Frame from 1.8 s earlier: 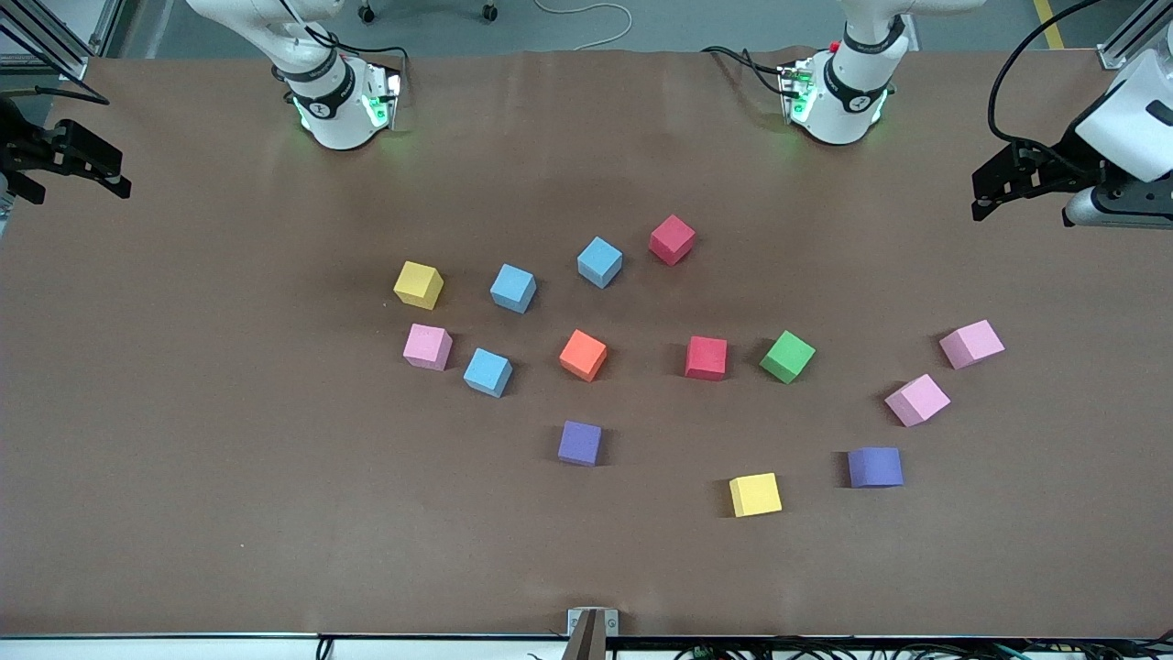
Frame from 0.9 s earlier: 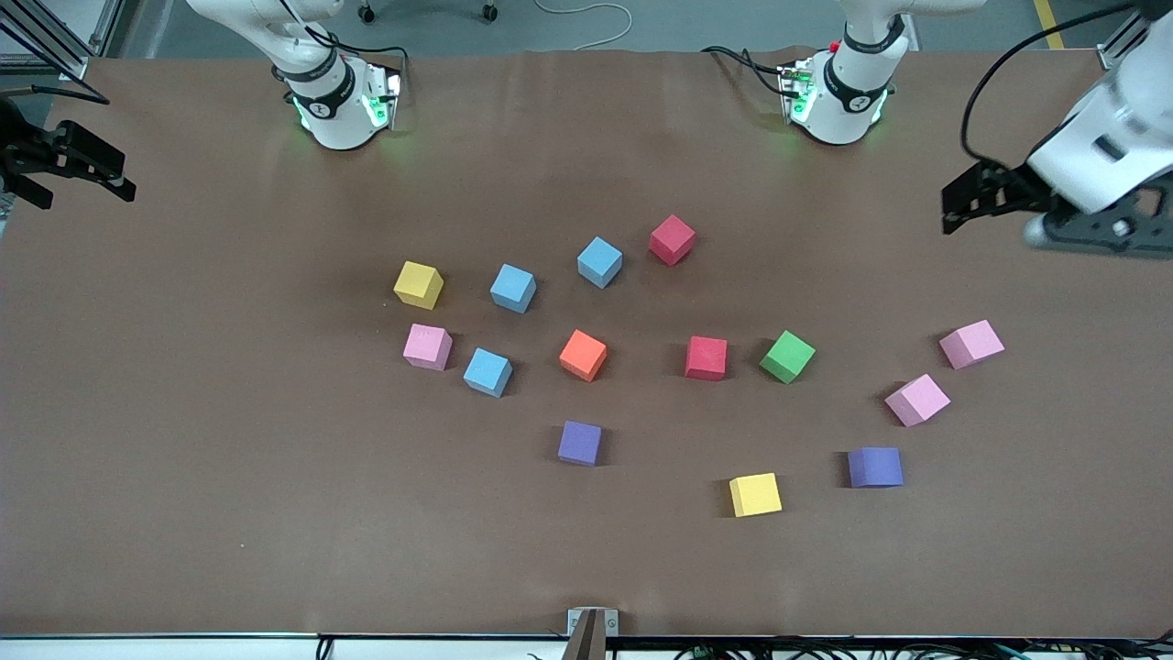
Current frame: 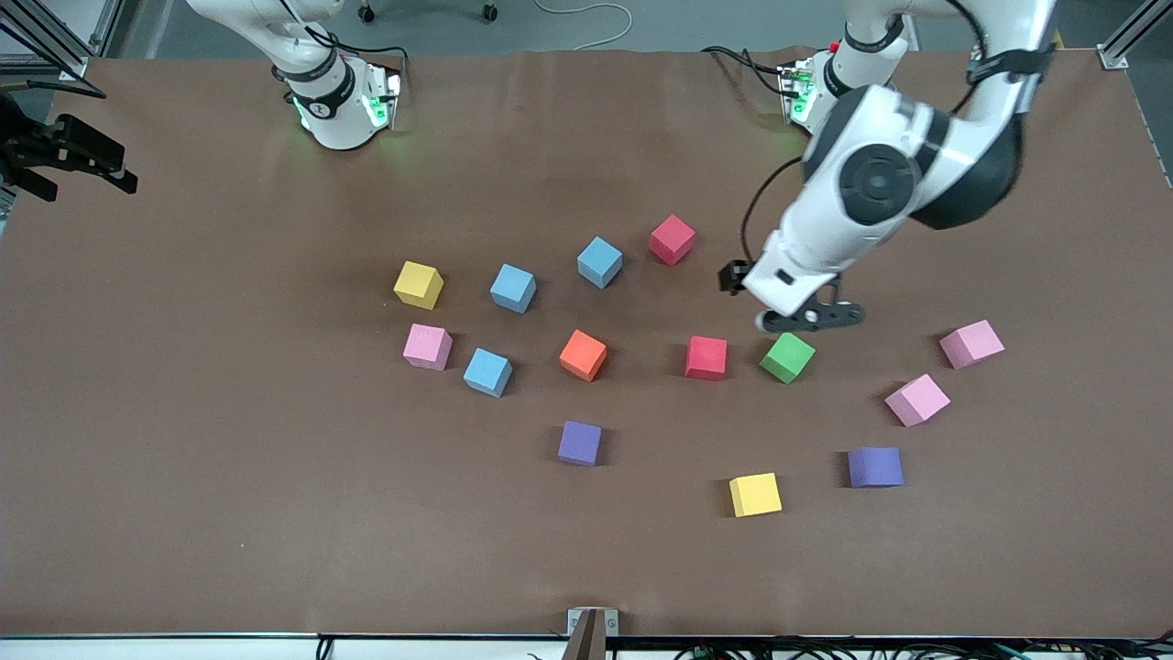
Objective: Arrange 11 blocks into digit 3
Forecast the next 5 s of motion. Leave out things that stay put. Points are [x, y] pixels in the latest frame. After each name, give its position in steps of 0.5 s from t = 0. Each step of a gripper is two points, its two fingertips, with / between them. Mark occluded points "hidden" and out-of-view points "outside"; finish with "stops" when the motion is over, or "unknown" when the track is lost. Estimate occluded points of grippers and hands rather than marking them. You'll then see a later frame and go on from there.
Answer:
light blue cube: [599, 262] [599, 262] [599, 262] [599, 262] [599, 262] [594, 253] [594, 240] stops
robot's left gripper: [730, 290]/[787, 285] [658, 276]/[704, 255] [606, 276]/[637, 246] [595, 276]/[623, 244] [593, 275]/[620, 245] [586, 262]/[605, 246] [592, 232]/[616, 225] [587, 224]/[612, 221] [582, 232]/[607, 231] [583, 232]/[608, 232] [572, 233]/[616, 231]
robot's right gripper: [60, 195]/[134, 187] [45, 209]/[119, 205] [59, 254]/[131, 251] [90, 264]/[158, 273] [163, 272]/[226, 289] [246, 302]/[305, 320] [311, 312]/[362, 330] [409, 297]/[455, 315] [474, 281]/[517, 297] [483, 278]/[525, 294] [491, 282]/[531, 298]

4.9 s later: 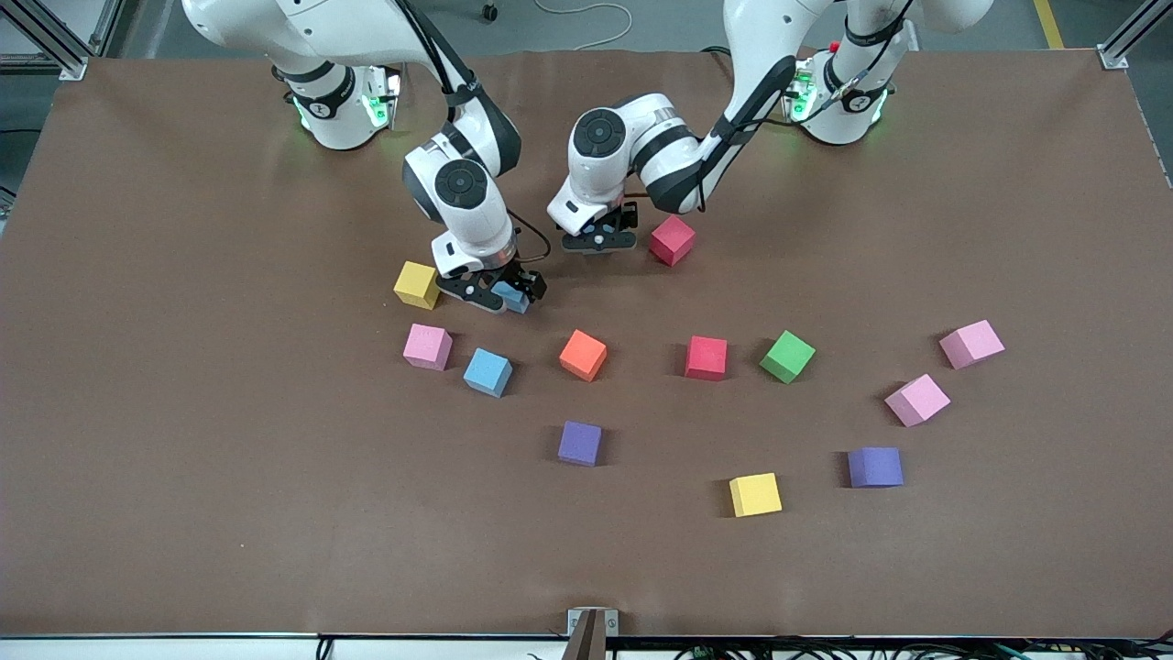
light blue cube: [511, 288] [511, 288] [511, 274] [510, 261] [516, 249] [532, 240] [547, 234] [556, 236] [562, 238] stops
red cube: [671, 238] [671, 238] [671, 238] [671, 238] [671, 238] [671, 238] [671, 239] [670, 240] [666, 240] [656, 238] [645, 237]
robot's left gripper: [574, 232]/[615, 231] [580, 233]/[628, 229] [650, 253]/[698, 233] [669, 273]/[702, 239] [673, 276]/[702, 243] [671, 271]/[699, 239] [668, 264]/[696, 232] [665, 257]/[693, 226] [667, 254]/[683, 233] [659, 252]/[667, 229] [653, 249]/[652, 224]
robot's right gripper: [491, 283]/[531, 299] [496, 284]/[530, 298] [498, 280]/[517, 297] [499, 257]/[505, 282] [515, 235]/[516, 259] [534, 226]/[533, 249] [545, 223]/[546, 246] [554, 228]/[556, 251] [560, 229]/[561, 252] stops

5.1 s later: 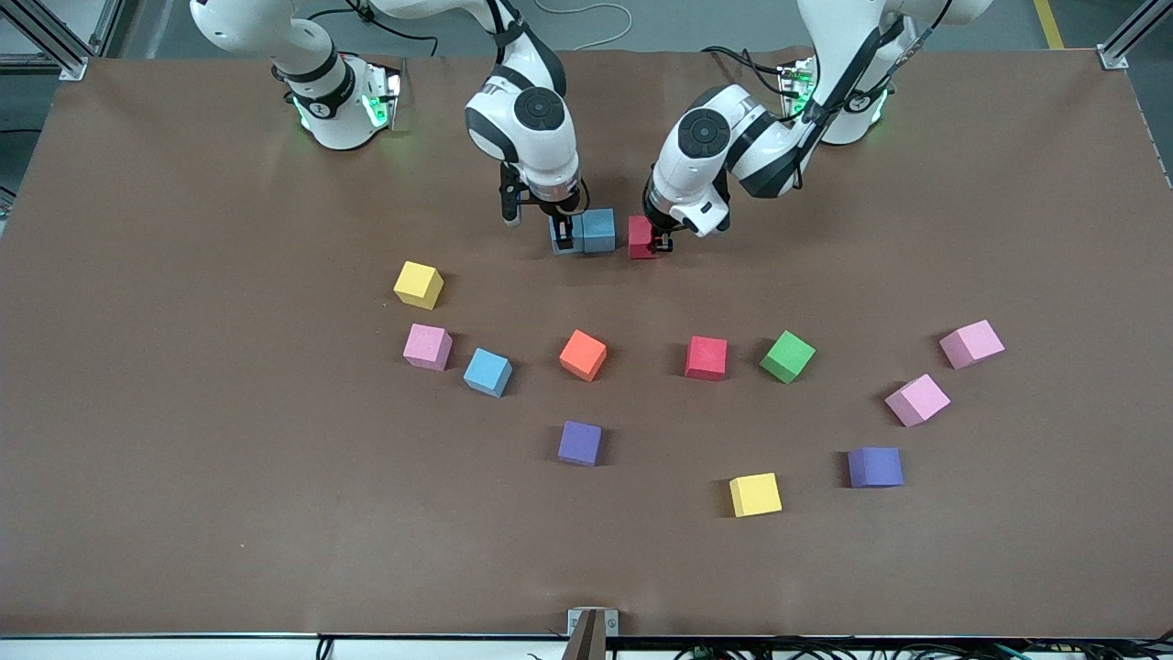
robot's right gripper: [565, 223]/[567, 245] [565, 223]/[567, 245] [565, 223]/[567, 245] [565, 223]/[567, 246] [567, 225]/[569, 248] [567, 225]/[569, 248] [565, 217]/[568, 256] [565, 212]/[568, 252] [556, 204]/[561, 246] [518, 248]/[523, 293] [486, 296]/[497, 341]

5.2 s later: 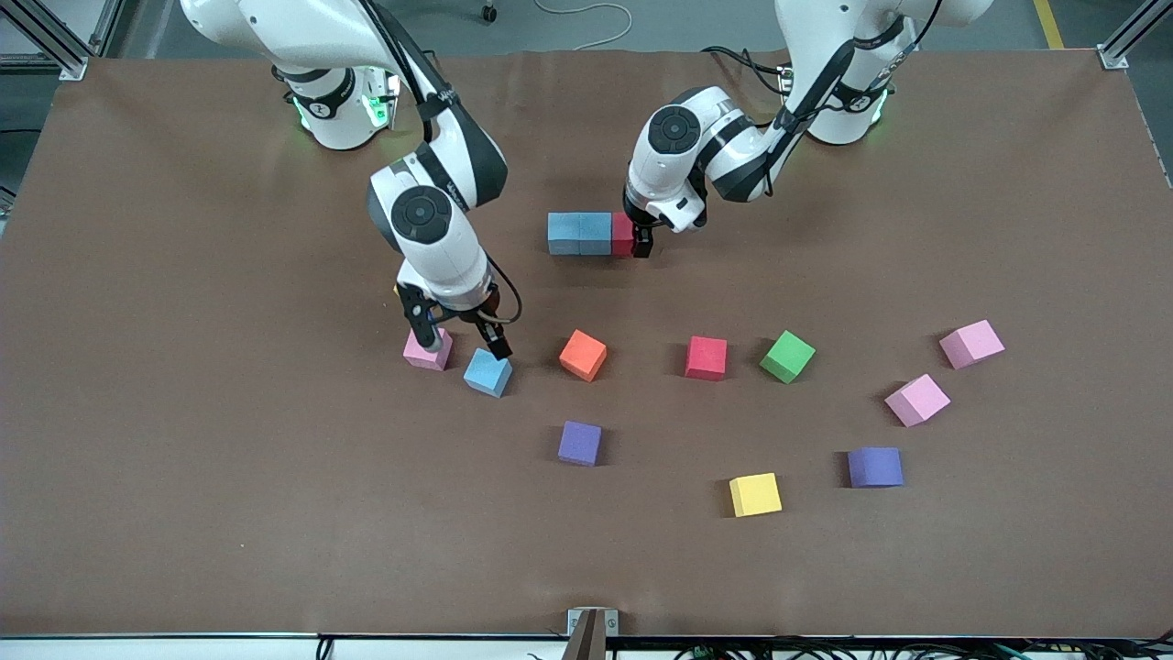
light blue cube: [487, 372] [487, 372] [487, 372] [489, 371] [506, 358] [540, 315] [547, 294] [553, 282] [556, 277] stops
robot's left gripper: [635, 250]/[634, 209] [634, 250]/[633, 207] [650, 246]/[649, 201] [712, 324]/[719, 273] [736, 365]/[758, 318] [832, 395]/[888, 366] [895, 381]/[971, 372] [979, 281]/[1067, 279] [1011, 241]/[1093, 238] [1025, 224]/[1107, 219] [1018, 219]/[1100, 216]
robot's right gripper: [483, 311]/[503, 352] [462, 344]/[504, 365] [465, 354]/[508, 371] [473, 363]/[503, 374] [493, 354]/[518, 358] [527, 307]/[552, 307] [533, 288]/[558, 287] [540, 277]/[564, 276] [544, 271]/[568, 271] stops

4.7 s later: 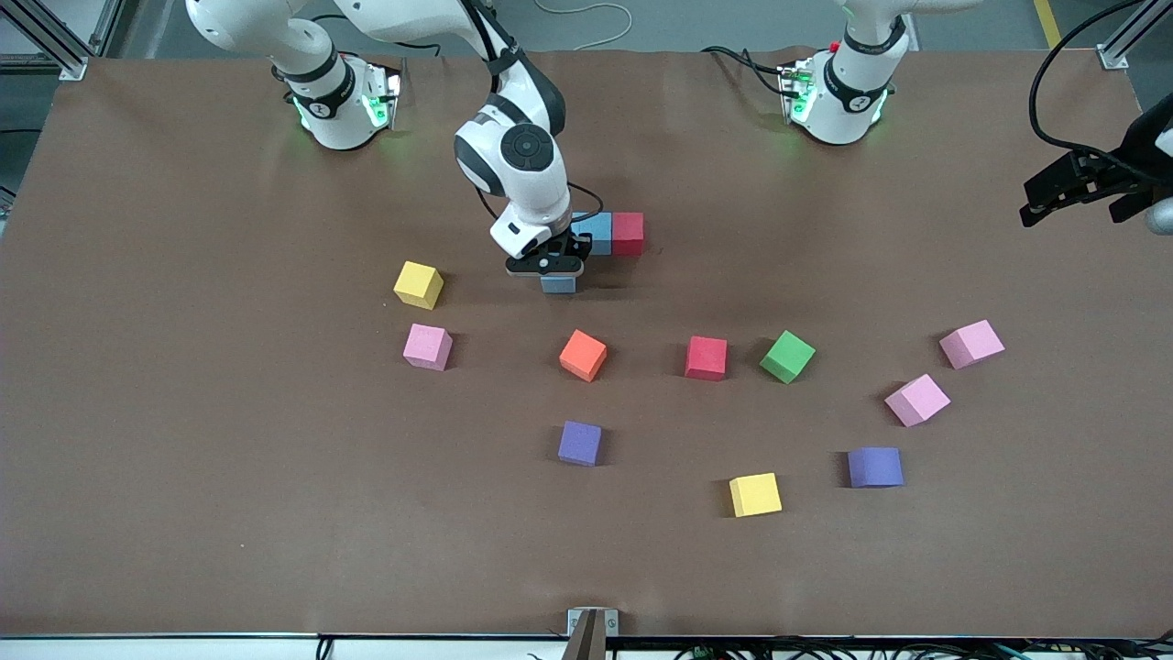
robot's left gripper: [1025, 220]/[1107, 216] [992, 217]/[1074, 217] [981, 214]/[1062, 215] [975, 213]/[1057, 215] [979, 212]/[1061, 213] [981, 211]/[1063, 212] [978, 212]/[1060, 213] [981, 215]/[1062, 216] [996, 218]/[1077, 216] stops
robot's right gripper: [545, 266]/[569, 266] [545, 262]/[569, 262] [547, 260]/[571, 260] [548, 259]/[572, 258] [549, 259]/[573, 259] [549, 259]/[573, 259] [548, 259]/[572, 259] [537, 257]/[581, 257] [525, 269]/[573, 272] [408, 334]/[454, 349] [389, 342]/[435, 355]

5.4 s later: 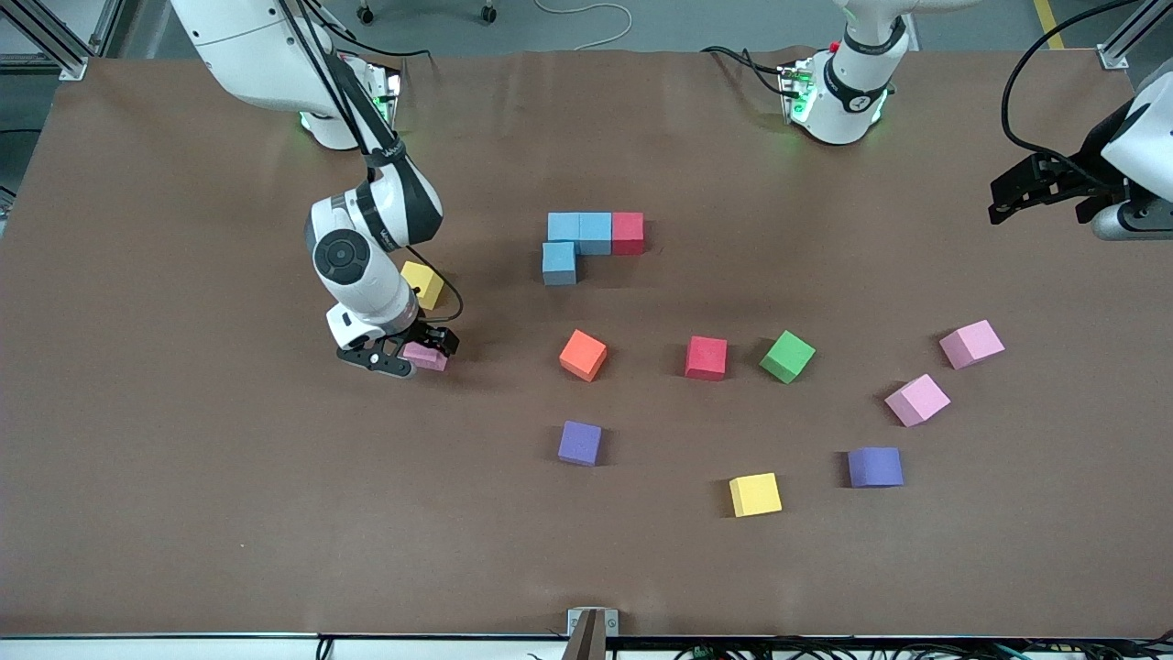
pink cube: [427, 346] [452, 344] [495, 324] [539, 304] [555, 294] stops
robot's right gripper: [401, 341]/[445, 353] [438, 336]/[466, 341] [515, 309]/[543, 308] [537, 293]/[565, 292] [541, 290]/[570, 289] [543, 289]/[570, 288] [545, 291]/[571, 290] [537, 289]/[577, 288] [532, 287]/[579, 287] [537, 303]/[585, 319] [545, 327]/[589, 350]

